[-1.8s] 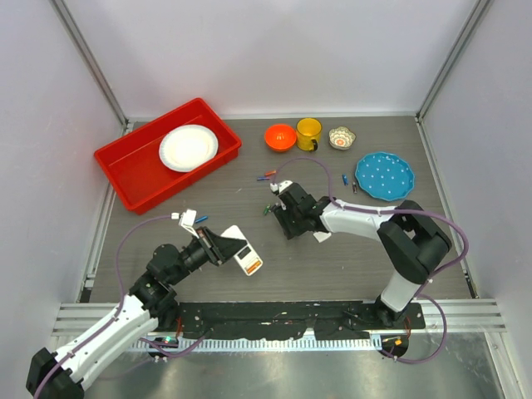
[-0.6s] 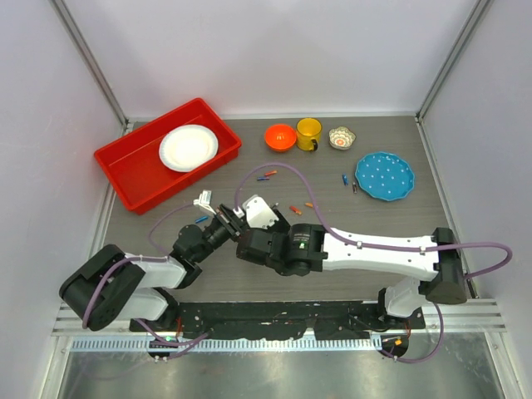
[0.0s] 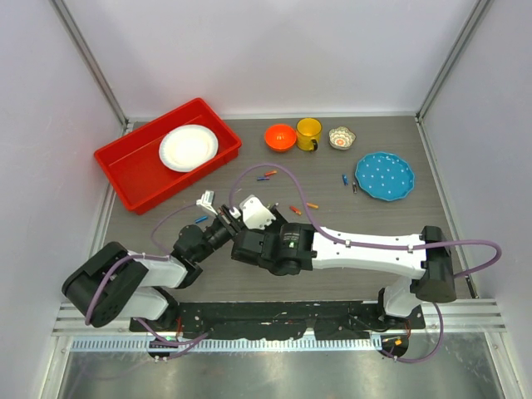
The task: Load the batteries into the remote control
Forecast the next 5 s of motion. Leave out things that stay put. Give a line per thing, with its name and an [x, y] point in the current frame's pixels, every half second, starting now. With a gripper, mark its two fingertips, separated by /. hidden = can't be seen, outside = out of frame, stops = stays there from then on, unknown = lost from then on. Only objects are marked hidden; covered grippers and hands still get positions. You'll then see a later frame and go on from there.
robot's right gripper: [274, 239]/[287, 229] [272, 243]/[285, 233] [273, 245]/[285, 235] [274, 243]/[287, 233] [274, 244]/[287, 234] [274, 245]/[286, 235] [274, 245]/[287, 234] [273, 245]/[287, 234] [272, 244]/[287, 232] [271, 231]/[292, 220] [299, 217]/[320, 217]

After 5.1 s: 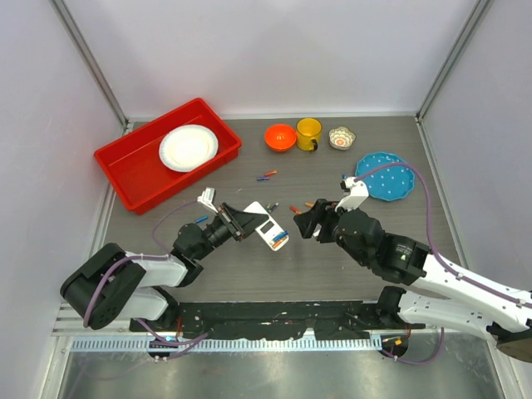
robot's right gripper: [296, 217]/[316, 216] [289, 222]/[308, 222] [288, 225]/[306, 224] [286, 227]/[305, 225] [287, 219]/[305, 219] [284, 223]/[297, 225] [285, 221]/[298, 223] [284, 222]/[297, 225] [282, 223]/[296, 226] [278, 226]/[291, 229] [278, 224]/[289, 226]

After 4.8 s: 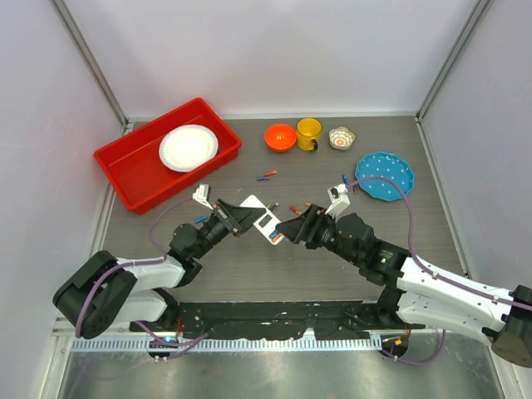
robot's right gripper: [278, 225]/[289, 228] [279, 225]/[288, 227] [278, 225]/[283, 226] [276, 225]/[282, 226] [276, 223]/[282, 224] [277, 222]/[283, 222] [275, 219]/[282, 219] [273, 224]/[284, 224] [282, 217]/[292, 220] [286, 216]/[292, 222] [282, 216]/[286, 222]

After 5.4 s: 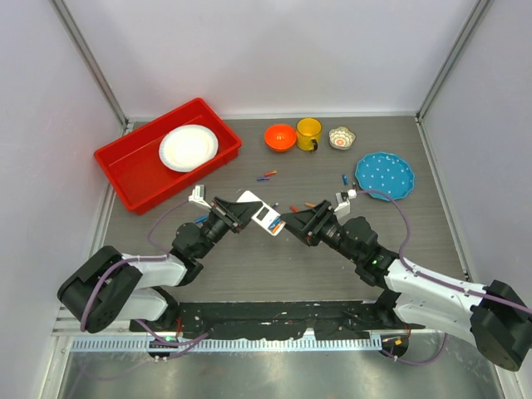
white remote control: [261, 213] [261, 213] [261, 212] [260, 212] [260, 211] [258, 209] [257, 209] [257, 209] [260, 217] [265, 235] [268, 244]
orange battery: [277, 227] [277, 227] [277, 226] [277, 225] [276, 224] [275, 223] [274, 222] [274, 222] [274, 233] [273, 254] [272, 263]
blue battery: [274, 224] [274, 224] [274, 223] [274, 222] [274, 221] [272, 219] [270, 219] [271, 219] [271, 229] [271, 250] [271, 259]
robot's left gripper: [261, 203]/[261, 202] [261, 203]/[261, 202] [260, 203]/[260, 201] [260, 202]/[261, 200] [258, 200]/[259, 198] [257, 199]/[258, 197] [256, 198]/[257, 196] [257, 197]/[257, 195] [257, 202]/[257, 200] [271, 230]/[271, 228] [273, 235]/[273, 233]
robot's right gripper: [282, 215]/[285, 223] [281, 215]/[284, 222] [280, 215]/[282, 222] [278, 215]/[280, 221] [276, 216]/[277, 221] [274, 216]/[275, 220] [271, 217]/[273, 220] [270, 216]/[276, 222] [299, 203]/[314, 209] [316, 232]/[339, 232] [316, 239]/[337, 235]

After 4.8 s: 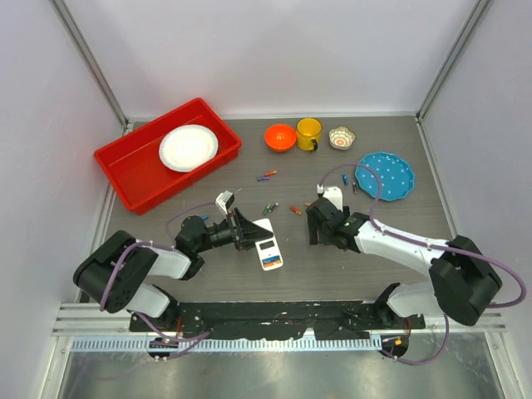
white battery cover: hidden hidden hidden hidden [323, 228] [321, 227] [317, 224] hidden [313, 221] [313, 220] hidden
robot's right gripper: [316, 236]/[338, 234] [315, 238]/[335, 234] [315, 236]/[329, 234] [312, 235]/[328, 235] [329, 235]/[329, 235] [326, 232]/[326, 232] [315, 229]/[321, 229] [308, 222]/[328, 219] [305, 222]/[325, 217] [304, 223]/[321, 219] [305, 227]/[321, 224]

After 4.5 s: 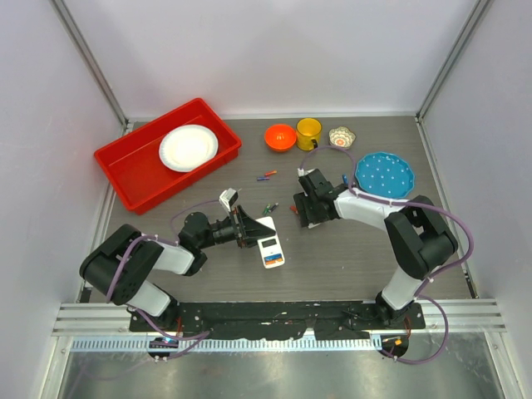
robot's right gripper: [304, 223]/[322, 219] [305, 227]/[322, 224] [305, 227]/[321, 224] [305, 227]/[322, 223] [301, 222]/[319, 216] [300, 223]/[316, 217] [301, 229]/[317, 225] [299, 231]/[318, 227] [300, 231]/[317, 229] [304, 233]/[319, 231] [299, 237]/[315, 231]

